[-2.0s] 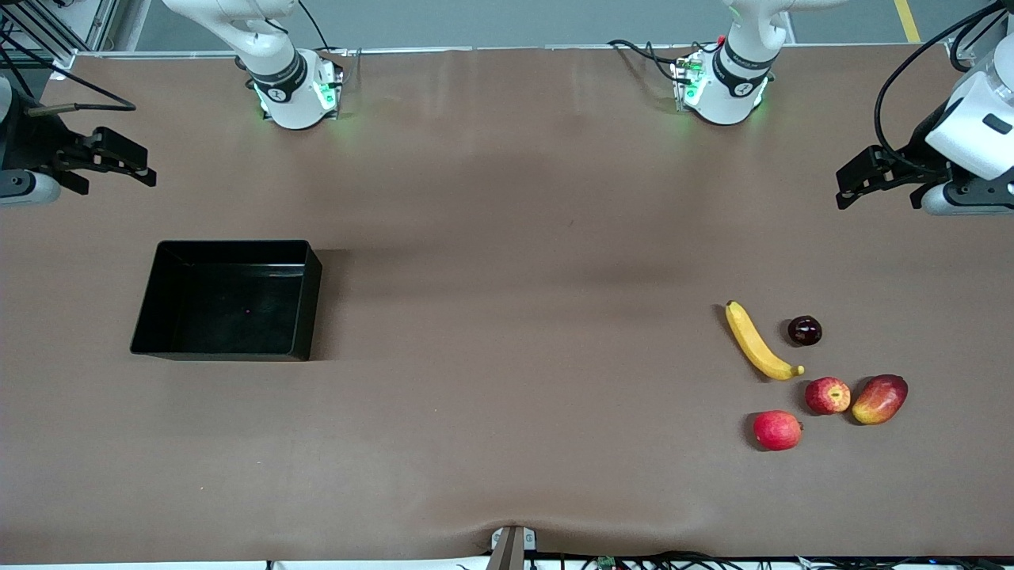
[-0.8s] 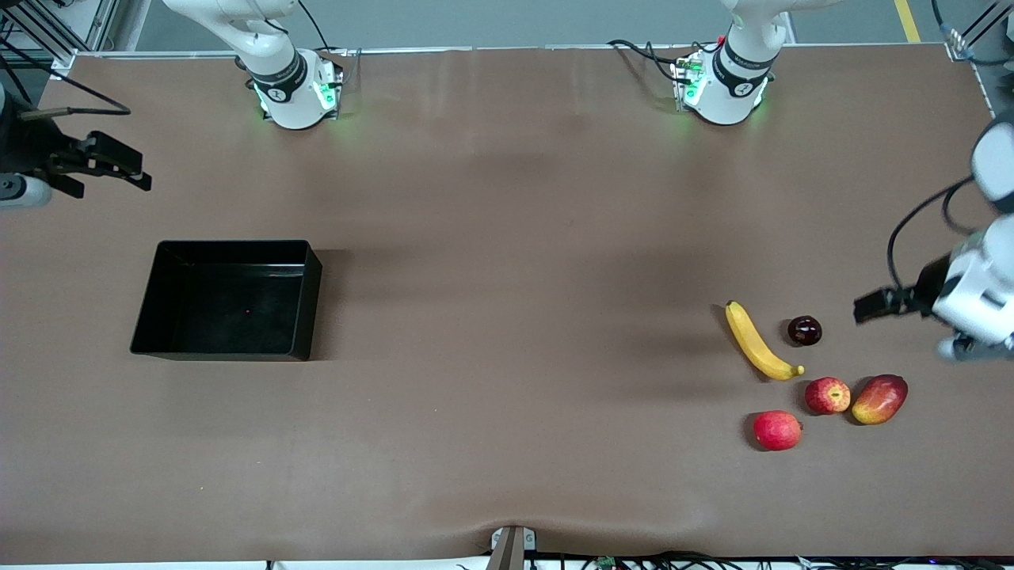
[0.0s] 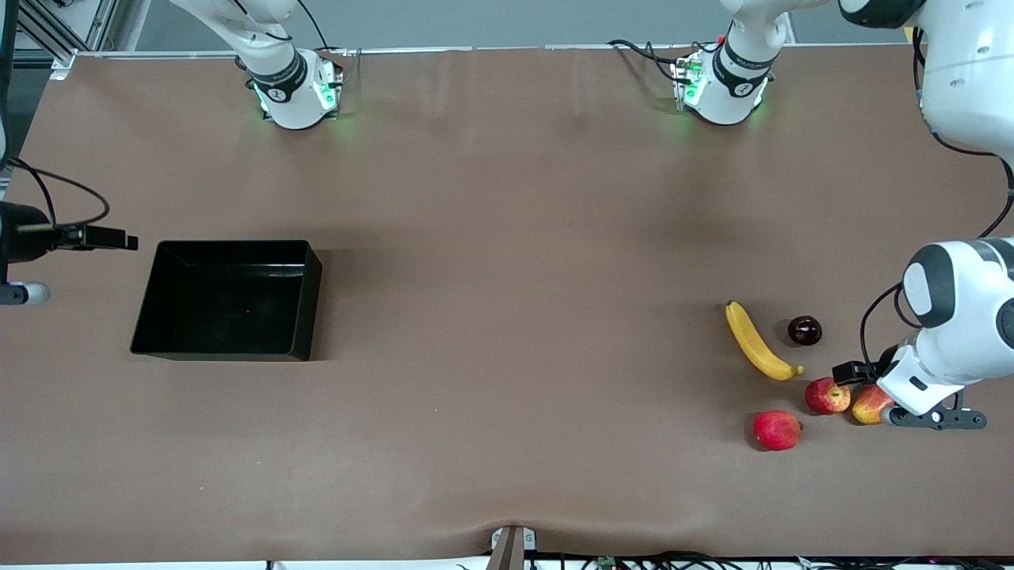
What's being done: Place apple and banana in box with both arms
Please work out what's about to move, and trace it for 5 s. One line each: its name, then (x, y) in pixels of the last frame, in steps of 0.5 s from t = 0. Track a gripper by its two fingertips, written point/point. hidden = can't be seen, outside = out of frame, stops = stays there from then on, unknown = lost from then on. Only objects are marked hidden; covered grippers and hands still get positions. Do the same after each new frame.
black box: (227, 301) (227, 301) (227, 301) (224, 300) (236, 285) (296, 280) (445, 288) (526, 297) (550, 299) stops
red-yellow apple: (827, 396) (827, 396) (827, 396) (829, 397) (841, 401) (860, 401) (875, 387) (887, 377) (882, 373) (846, 369) (775, 357)
robot's left gripper: (840, 383)/(892, 384) (819, 388)/(868, 391) (809, 393)/(855, 397) (813, 396)/(844, 398) (823, 400)/(855, 404) (843, 401)/(877, 405) (855, 385)/(892, 390) (865, 372)/(905, 378) (868, 370)/(908, 376) (829, 366)/(868, 370) (761, 361)/(798, 362)
robot's right gripper: (85, 244)/(133, 244) (88, 288)/(135, 289) (103, 302)/(146, 298) (140, 286)/(157, 284) (159, 277)/(161, 276) (212, 272)/(214, 272) (368, 267)/(371, 267) (457, 273)/(460, 273) (458, 285)/(480, 288) (358, 303)/(407, 311) (244, 296)/(296, 311)

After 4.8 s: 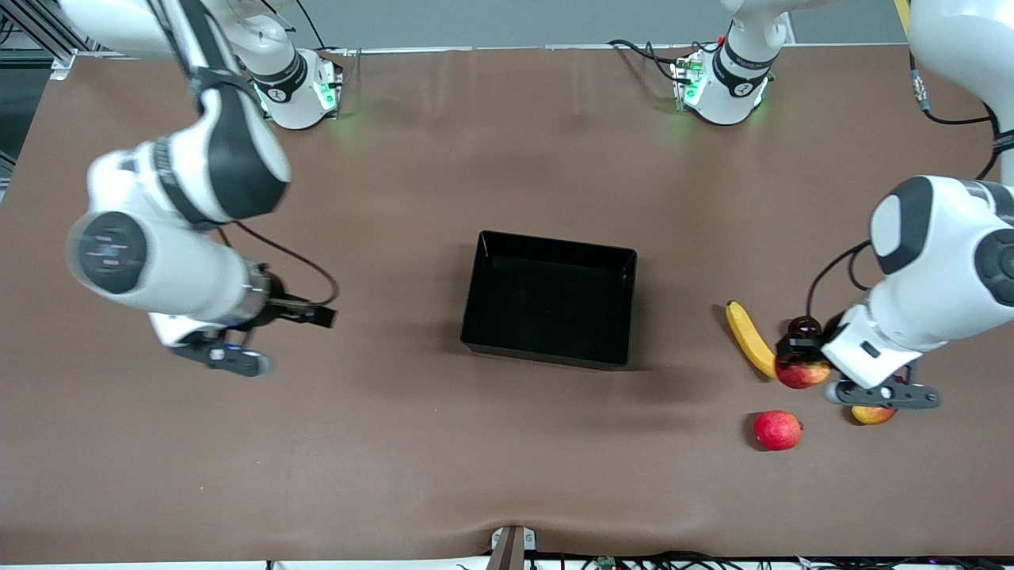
red-yellow apple: (803, 366) (716, 340) (629, 313) (610, 294) (597, 289) (592, 288) stops
robot's left gripper: (784, 364)/(822, 366) (702, 344)/(737, 343) (605, 308)/(639, 305) (578, 297)/(608, 295) (575, 287)/(604, 286) (572, 288)/(602, 286) (586, 302)/(632, 295) (672, 330)/(723, 322) (749, 353)/(793, 337) (749, 357)/(786, 339) (745, 352)/(775, 337)
robot's right gripper: (279, 305)/(329, 319) (170, 242)/(227, 255) (104, 187)/(168, 195) (94, 186)/(155, 190) (103, 170)/(163, 169) (101, 177)/(161, 175) (86, 180)/(144, 178) stops

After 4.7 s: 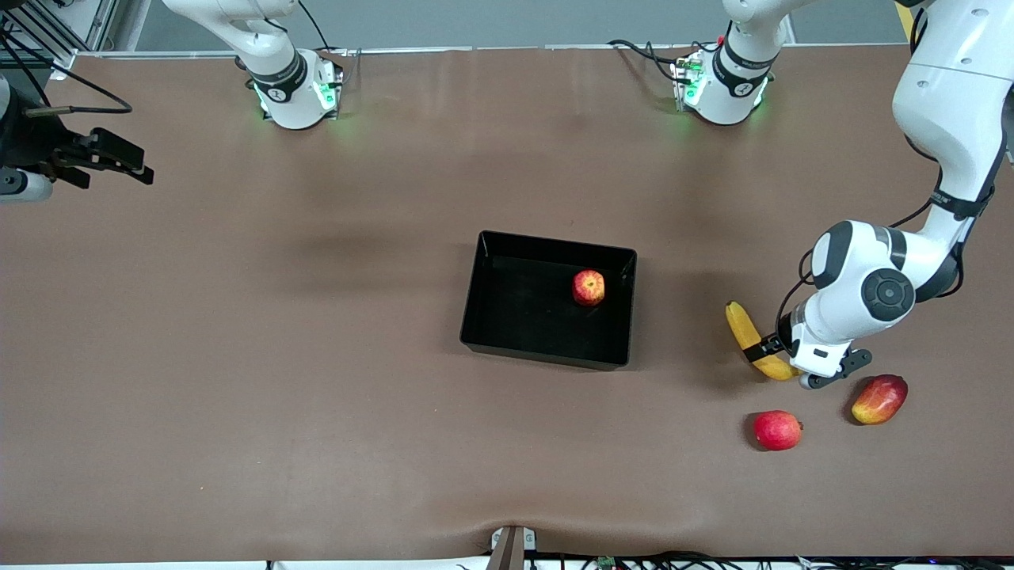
yellow banana: (757, 344) (753, 345) (747, 347) (683, 330) (619, 313) (565, 302) (534, 302) stops
robot's left gripper: (750, 355)/(785, 337) (742, 351)/(767, 339) (734, 351)/(749, 344) (691, 339)/(710, 336) (605, 313)/(626, 317) (552, 303)/(573, 307) (522, 307)/(542, 310) (514, 305)/(532, 308) (515, 305)/(533, 307) (505, 304)/(546, 309) (548, 309)/(599, 307)

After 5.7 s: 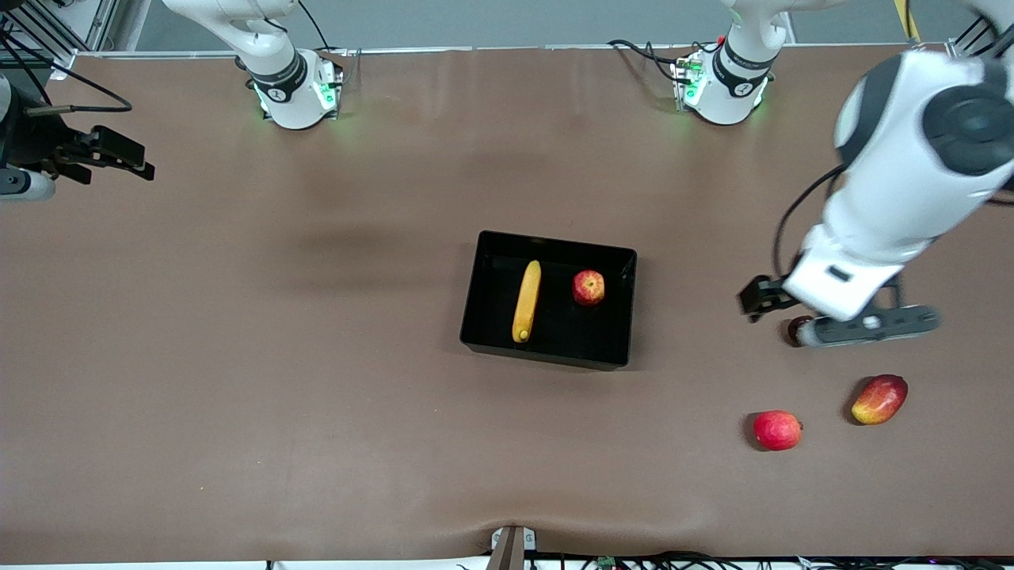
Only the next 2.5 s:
robot's left gripper: (750, 317)/(814, 310) (828, 294)/(898, 287) (832, 257)/(906, 252) (841, 213)/(912, 210) (840, 211)/(910, 208) (831, 208)/(900, 206)

